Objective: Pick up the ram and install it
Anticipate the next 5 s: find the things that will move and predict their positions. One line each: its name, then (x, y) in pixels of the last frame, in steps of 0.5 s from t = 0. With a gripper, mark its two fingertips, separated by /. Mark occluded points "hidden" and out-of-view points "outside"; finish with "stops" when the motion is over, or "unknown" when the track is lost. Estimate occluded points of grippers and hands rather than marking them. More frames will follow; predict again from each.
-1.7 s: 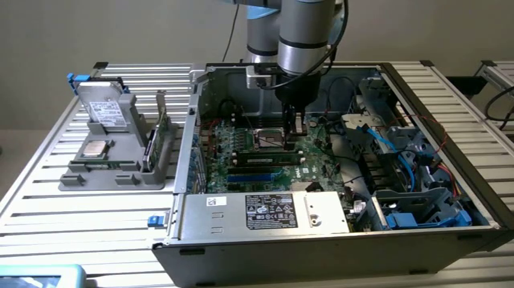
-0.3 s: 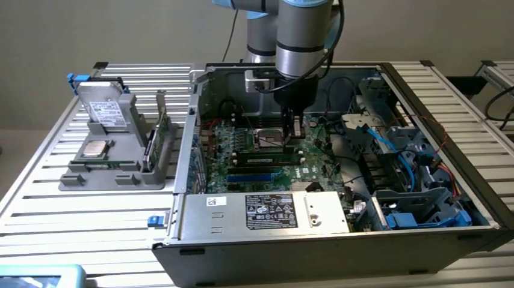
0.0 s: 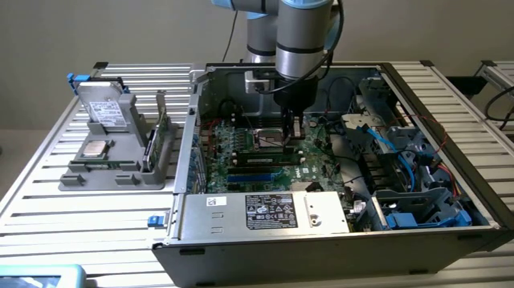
gripper: (288, 153)/(288, 153) (288, 154)/(288, 154) (287, 155)/(287, 155) (287, 155)/(287, 155) (282, 153)/(282, 153) (272, 153)/(273, 153) (262, 154)/(262, 154) stops

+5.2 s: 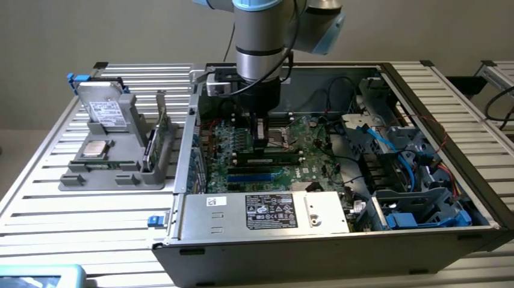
gripper: (258, 155)/(258, 155) (258, 156)/(258, 156) (258, 156)/(258, 156) (258, 157)/(258, 157) (260, 153)/(260, 153) (268, 151)/(268, 151) stops

